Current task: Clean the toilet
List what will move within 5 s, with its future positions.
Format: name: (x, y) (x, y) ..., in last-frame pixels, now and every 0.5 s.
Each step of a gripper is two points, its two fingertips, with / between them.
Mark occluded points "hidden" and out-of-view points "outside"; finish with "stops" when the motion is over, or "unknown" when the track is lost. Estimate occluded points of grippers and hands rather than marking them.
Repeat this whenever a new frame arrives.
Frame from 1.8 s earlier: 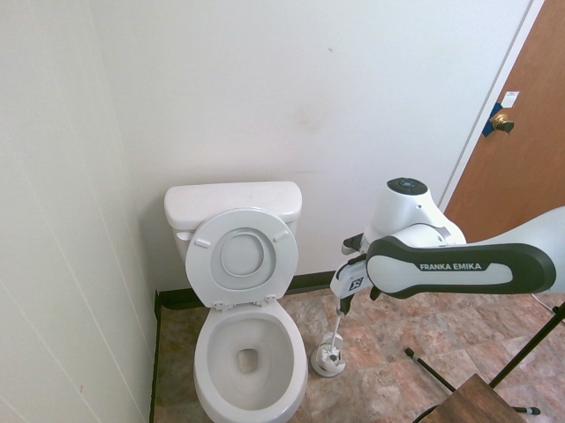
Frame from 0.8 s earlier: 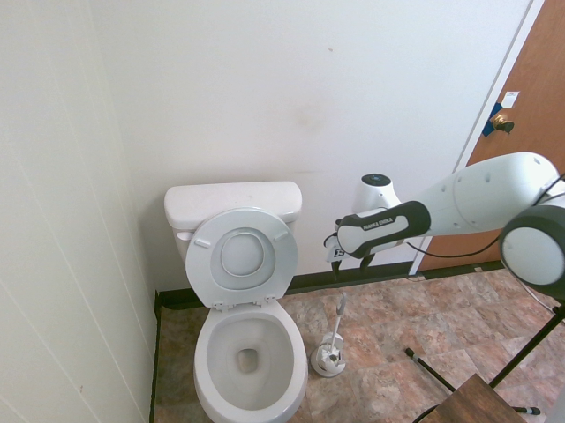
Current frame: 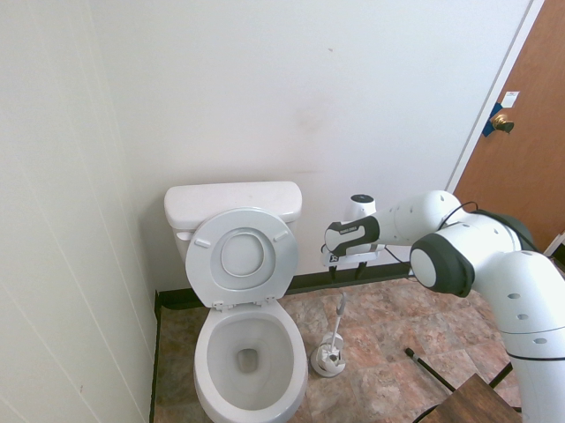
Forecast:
white toilet brush: (335, 337) (335, 337) (335, 337) (335, 337) (335, 337) (336, 336) (340, 330) (349, 317) (358, 304) (349, 297) (304, 304)
robot gripper: (333, 281)/(357, 278) (334, 299)/(356, 297) (334, 304)/(355, 301) (335, 305)/(352, 302) (336, 306)/(349, 303) (341, 306)/(347, 305) (347, 306)/(353, 305) (357, 293)/(362, 292) (366, 281)/(371, 278) (358, 274)/(363, 271) (316, 279)/(321, 276)

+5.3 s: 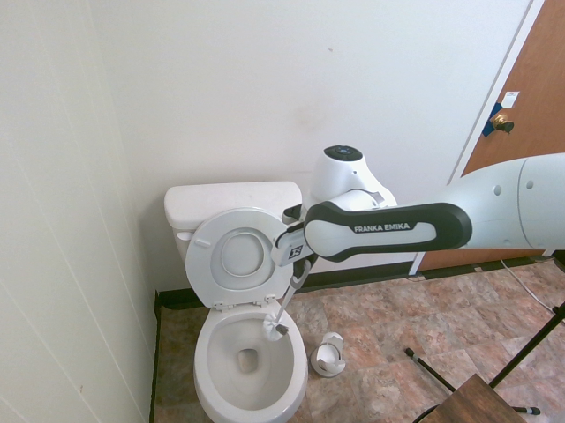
white toilet brush: (285, 305) (258, 314) (247, 323) (240, 331) (240, 344) (271, 352) (279, 330) (262, 329) (248, 329) (258, 327) (288, 295)
robot gripper: (297, 280)/(302, 277) (268, 291)/(273, 288) (253, 303)/(258, 300) (243, 313)/(248, 310) (242, 325)/(247, 323) (279, 328)/(285, 325) (294, 310)/(299, 307) (271, 306)/(276, 304) (251, 303)/(256, 301) (258, 297)/(263, 294) (297, 263)/(302, 261)

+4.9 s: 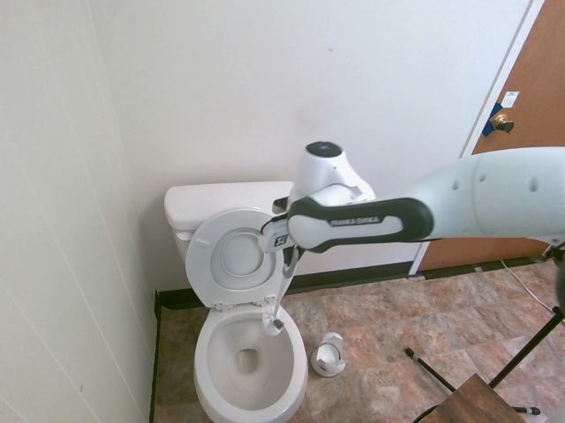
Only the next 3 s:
white toilet brush: (280, 298) (335, 278) (344, 300) (345, 313) (343, 320) (341, 326) (336, 331)
robot gripper: (288, 267)/(293, 264) (352, 244)/(358, 242) (355, 272)/(361, 271) (354, 282)/(360, 282) (352, 289)/(358, 289) (348, 292)/(354, 292) (342, 296)/(348, 296)

